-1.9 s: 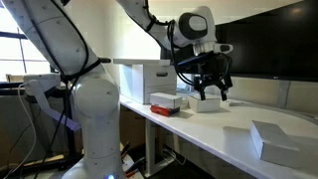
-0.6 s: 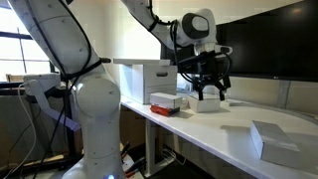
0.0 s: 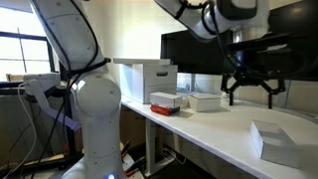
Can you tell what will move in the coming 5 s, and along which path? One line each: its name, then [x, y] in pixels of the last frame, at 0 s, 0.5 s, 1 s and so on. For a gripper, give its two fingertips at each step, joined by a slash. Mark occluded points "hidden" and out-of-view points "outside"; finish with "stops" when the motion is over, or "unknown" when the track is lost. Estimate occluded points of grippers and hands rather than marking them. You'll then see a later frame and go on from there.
gripper: [266, 108]/[232, 106] [306, 120]/[257, 113] [270, 117]/[239, 112] [278, 116]/[247, 112] [280, 116]/[248, 111] [279, 116]/[248, 111] [279, 116]/[248, 111] [269, 120]/[240, 114] [263, 122]/[235, 116] [266, 122]/[237, 117] [280, 124]/[248, 119]

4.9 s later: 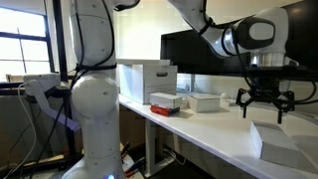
long white cardboard box: [273, 142] [273, 142] [273, 142] [274, 142] [274, 141] [263, 134] [260, 126] [254, 117] [247, 104] [241, 93] [231, 86]
gripper: [278, 124]/[246, 118] [289, 131]/[255, 125] [291, 139]/[256, 132] [293, 143]/[257, 135] [295, 152]/[261, 143] [279, 141]/[251, 136] [275, 133]/[249, 129] [271, 122]/[245, 118] [261, 106]/[236, 104] [257, 93]/[233, 93] [244, 85]/[223, 86]

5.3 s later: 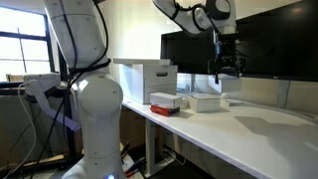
long white cardboard box: [224, 84] [213, 82] [207, 84] [205, 88] [208, 92] stops
gripper: [237, 83]/[218, 84] [224, 80]/[209, 82] [214, 84]/[201, 86] [215, 86]/[201, 88] [218, 86]/[204, 88] [219, 81]/[203, 83] [213, 76]/[196, 78] [203, 73]/[186, 74] [203, 73]/[186, 74] [200, 73]/[183, 74] [183, 74]/[169, 74]

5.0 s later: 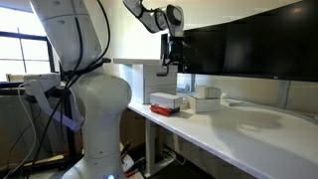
gripper: [183, 74]/[169, 74] [175, 80]/[160, 78] [174, 84]/[160, 82] [167, 88]/[154, 86] [155, 89]/[141, 89] [154, 90]/[139, 91] [165, 91]/[152, 93] [171, 93]/[158, 94] [174, 94]/[162, 95] [176, 94]/[164, 95] [176, 94]/[164, 95]

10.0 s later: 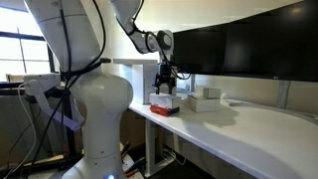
long white cardboard box: [165, 100] [165, 100] [164, 100] [164, 100] [164, 100] [166, 95] [171, 90] [178, 87] [184, 83] [189, 81] [193, 80]
gripper: [170, 95]/[158, 95] [169, 96]/[158, 96] [168, 99]/[156, 99] [168, 100]/[157, 100] [168, 99]/[157, 99] [170, 93]/[159, 93] [175, 88]/[164, 89] [182, 85]/[170, 86] [189, 82]/[178, 83] [194, 79]/[182, 80] [198, 78]/[186, 79]

